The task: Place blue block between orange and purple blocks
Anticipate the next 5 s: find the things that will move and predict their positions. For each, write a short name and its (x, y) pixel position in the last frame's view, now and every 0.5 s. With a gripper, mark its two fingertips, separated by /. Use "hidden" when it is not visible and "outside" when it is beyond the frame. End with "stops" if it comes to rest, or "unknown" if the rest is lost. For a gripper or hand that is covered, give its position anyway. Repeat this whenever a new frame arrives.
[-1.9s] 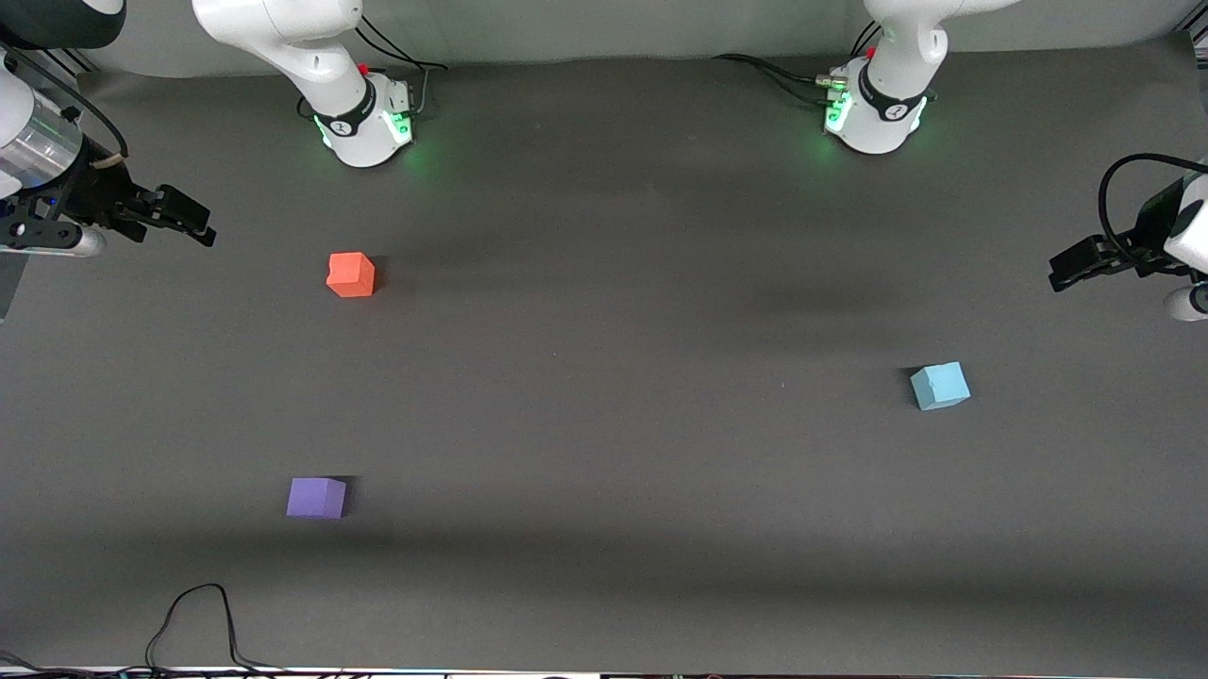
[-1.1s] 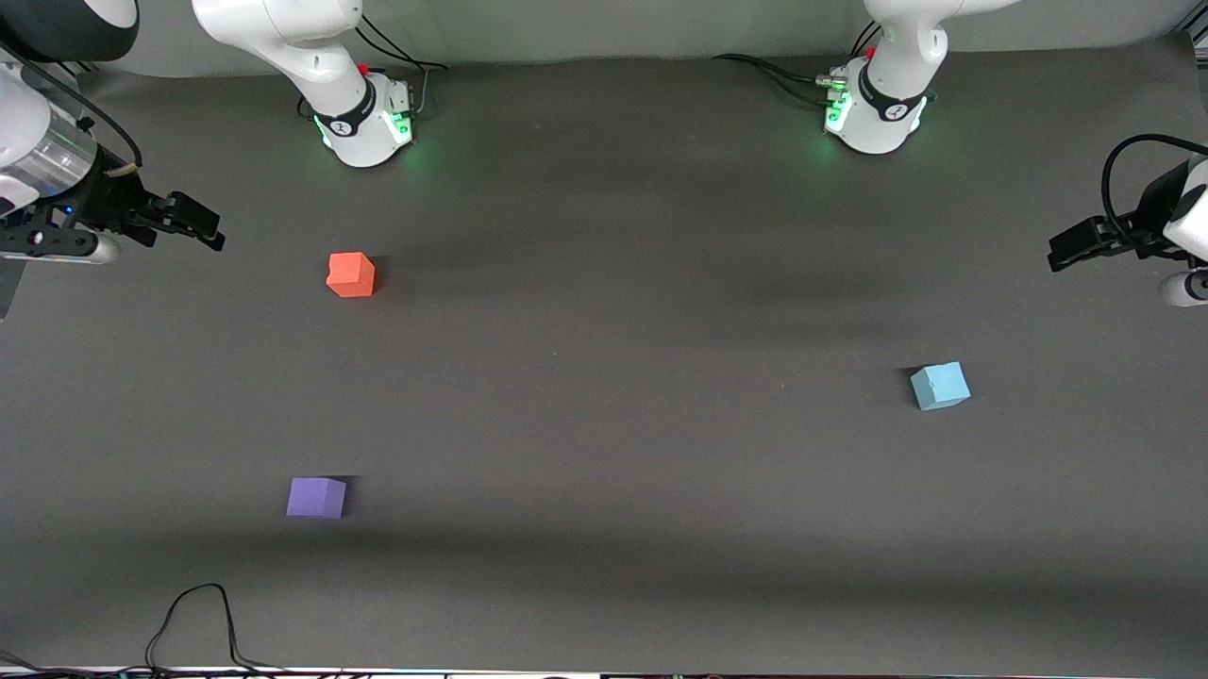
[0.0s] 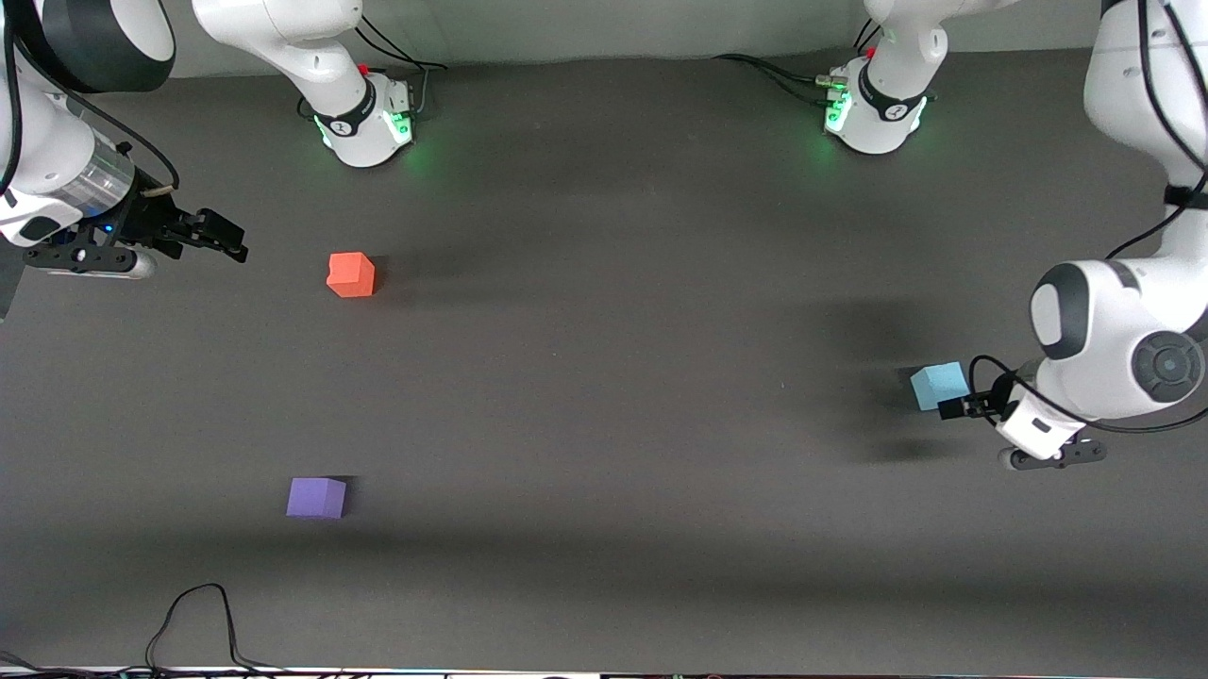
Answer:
light blue block: (940, 387) (940, 387) (940, 387) (948, 381) (1014, 363) (983, 353) (761, 340) (582, 318) hidden (534, 311) (534, 311)
robot's left gripper: (945, 411)/(999, 403) (919, 411)/(968, 404) (911, 398)/(957, 391) (929, 393)/(959, 389) (992, 376)/(1028, 371) (1002, 370)/(1042, 364) (725, 363)/(762, 350) (552, 341)/(583, 331) (521, 320)/(549, 313) (515, 324)/(555, 314) (598, 374)/(659, 359)
robot's right gripper: (182, 253)/(241, 256) (186, 252)/(245, 256) (189, 249)/(248, 253) (191, 250)/(249, 253) (196, 251)/(255, 253) (200, 253)/(259, 254) (200, 253)/(259, 255) (196, 258)/(256, 259) (190, 268)/(250, 271) (200, 285)/(260, 288) (280, 294)/(344, 292)

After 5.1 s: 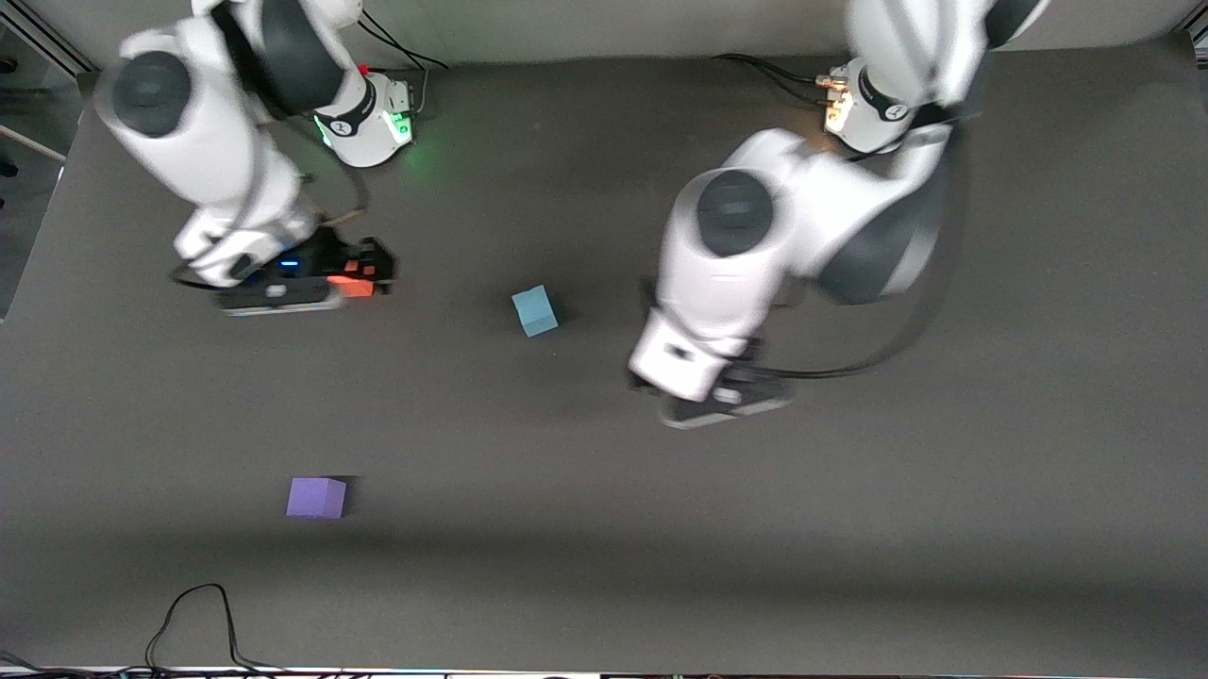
light blue block: (534, 311) (534, 311) (534, 311) (534, 311) (528, 315) (476, 334) (354, 354) (336, 373) stops
robot's left gripper: (652, 387)/(718, 372) (930, 388)/(1006, 375) (1009, 324)/(1088, 311) (1051, 294)/(1132, 278) (1058, 290)/(1139, 274) (1056, 291)/(1137, 276) (1066, 291)/(1148, 276) (1079, 280)/(1164, 271) (1087, 280)/(1172, 270) stops
robot's right gripper: (321, 294)/(385, 289) (479, 312)/(536, 300) (515, 311)/(563, 299) (507, 308)/(554, 298) (511, 316)/(545, 310) (473, 334)/(502, 331) (325, 354)/(356, 353) (324, 373)/(352, 373) (331, 378)/(358, 378) (324, 379)/(363, 379) (265, 343)/(319, 343)

